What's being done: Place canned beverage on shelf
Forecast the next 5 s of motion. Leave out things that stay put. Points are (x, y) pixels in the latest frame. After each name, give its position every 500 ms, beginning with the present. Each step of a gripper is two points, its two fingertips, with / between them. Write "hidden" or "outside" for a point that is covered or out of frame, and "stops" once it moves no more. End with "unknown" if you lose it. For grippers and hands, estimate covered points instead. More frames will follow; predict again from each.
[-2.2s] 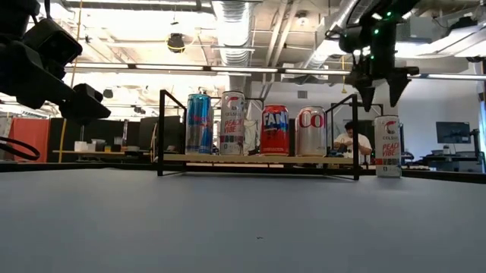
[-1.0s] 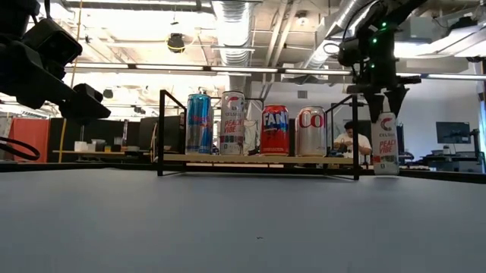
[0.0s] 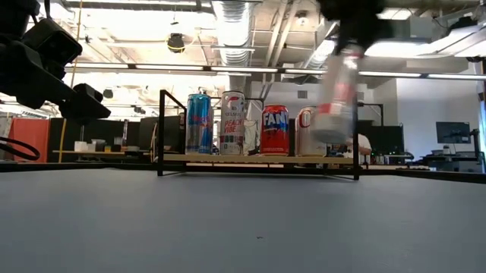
white Celsius Peach Vibe can: (338, 94) (246, 105) (243, 117) (241, 118) (239, 118) (239, 118) (239, 118) (238, 118) (236, 119) (234, 119) (232, 120)
robot's right gripper: (340, 59)/(352, 68) (249, 74)/(261, 78) (244, 90)/(256, 93) (235, 87)/(253, 93) (238, 69)/(257, 76) (272, 53)/(282, 57) (264, 91)/(271, 92) (256, 120)/(256, 120) (243, 131)/(243, 131) (240, 132)/(240, 132) (235, 127)/(235, 127)

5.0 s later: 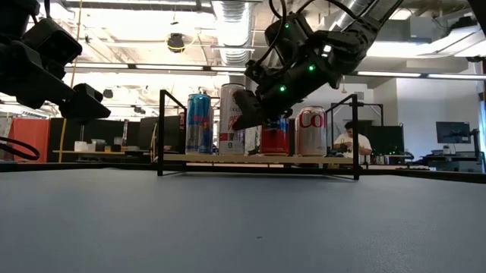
robot's left gripper: (108, 113)/(74, 96) (108, 113)/(74, 96) (108, 113)/(74, 96) (108, 113)/(74, 96) (108, 113)/(74, 96) (108, 113)/(74, 97) (110, 118)/(90, 90) stops
robot's right gripper: (235, 127)/(235, 127) (228, 112)/(228, 112) (231, 77)/(231, 77) (366, 4)/(366, 4) outside outside outside outside outside outside outside

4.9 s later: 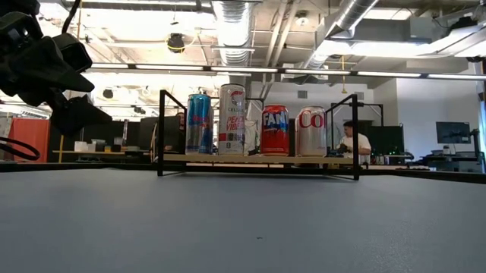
silver Diet Coke can: hidden hidden hidden hidden hidden (407, 118) (413, 123) (424, 132) (435, 141) stops
robot's left gripper: (111, 118)/(92, 90) (111, 118)/(93, 90) (111, 118)/(93, 90) (108, 119)/(89, 89) (109, 118)/(87, 90) (102, 119)/(74, 90) (99, 120)/(70, 89) (98, 120)/(69, 89) (97, 120)/(69, 89) outside outside
robot's right gripper: outside outside outside outside (369, 77)/(377, 90) (412, 95)/(419, 102) (420, 95)/(427, 101) (413, 98)/(421, 104) (403, 97)/(406, 103) (371, 57)/(372, 70) (367, 55)/(368, 68)

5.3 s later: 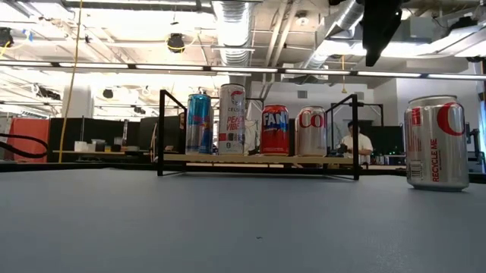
red strawberry Fanta can: hidden hidden hidden hidden hidden hidden hidden hidden (15, 155) (154, 91) (215, 90)
robot's left gripper: outside outside outside outside outside outside outside outside outside (185, 98)/(183, 82) (219, 66)/(223, 45)
robot's right gripper: (366, 53)/(369, 67) (366, 48)/(368, 64) (364, 47)/(365, 63) (364, 47)/(364, 63) (368, 44)/(367, 61) (365, 45)/(367, 61) (373, 38)/(372, 57) (388, 20)/(379, 43) (346, 8)/(346, 43) outside/(301, 32) (263, 26)/(283, 57)

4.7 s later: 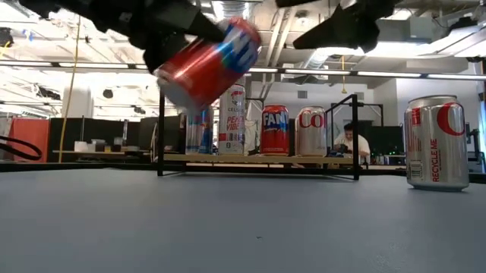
red strawberry Fanta can: (210, 65) (218, 107) (221, 114) (223, 121) (228, 125) (236, 125) (253, 129) (261, 134) stops
robot's left gripper: (220, 60)/(223, 37) (222, 93)/(228, 79) (229, 101)/(236, 92) (229, 106)/(236, 98) (229, 108)/(236, 97) (236, 105)/(243, 93) (255, 119)/(265, 113) (252, 122)/(260, 116) (249, 126)/(257, 120) (212, 107)/(208, 91) (117, 109)/(85, 90)
robot's right gripper: (279, 8)/(294, 45) (253, 29)/(273, 64) (244, 63)/(268, 92) (243, 70)/(267, 98) (243, 69)/(267, 98) (243, 74)/(266, 101) (247, 84)/(267, 105) (248, 84)/(268, 105) (256, 27)/(271, 58) outside outside

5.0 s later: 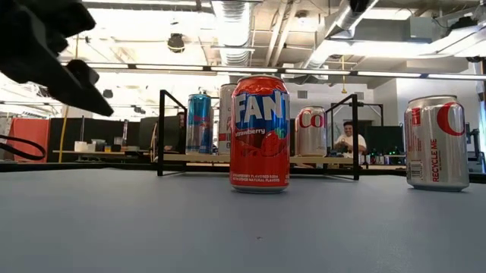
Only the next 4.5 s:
red strawberry Fanta can: (260, 134) (260, 134) (260, 134) (260, 134) (263, 128) (268, 120) (272, 112) (278, 122) (278, 127) (278, 127)
robot's left gripper: (117, 109)/(85, 90) (106, 118)/(72, 109) (98, 137)/(59, 125) (98, 137)/(57, 128) (97, 140)/(56, 132) (95, 146)/(53, 143) (93, 152)/(51, 153) (93, 152)/(51, 153) (92, 154)/(50, 157) (92, 154)/(50, 157)
robot's right gripper: outside outside/(268, 27) (243, 54)/(261, 76) (238, 96)/(257, 109) (245, 103)/(261, 113) (260, 62)/(269, 74) (261, 87)/(269, 92) (269, 103)/(278, 105) (269, 109)/(279, 112) (270, 110)/(281, 112)

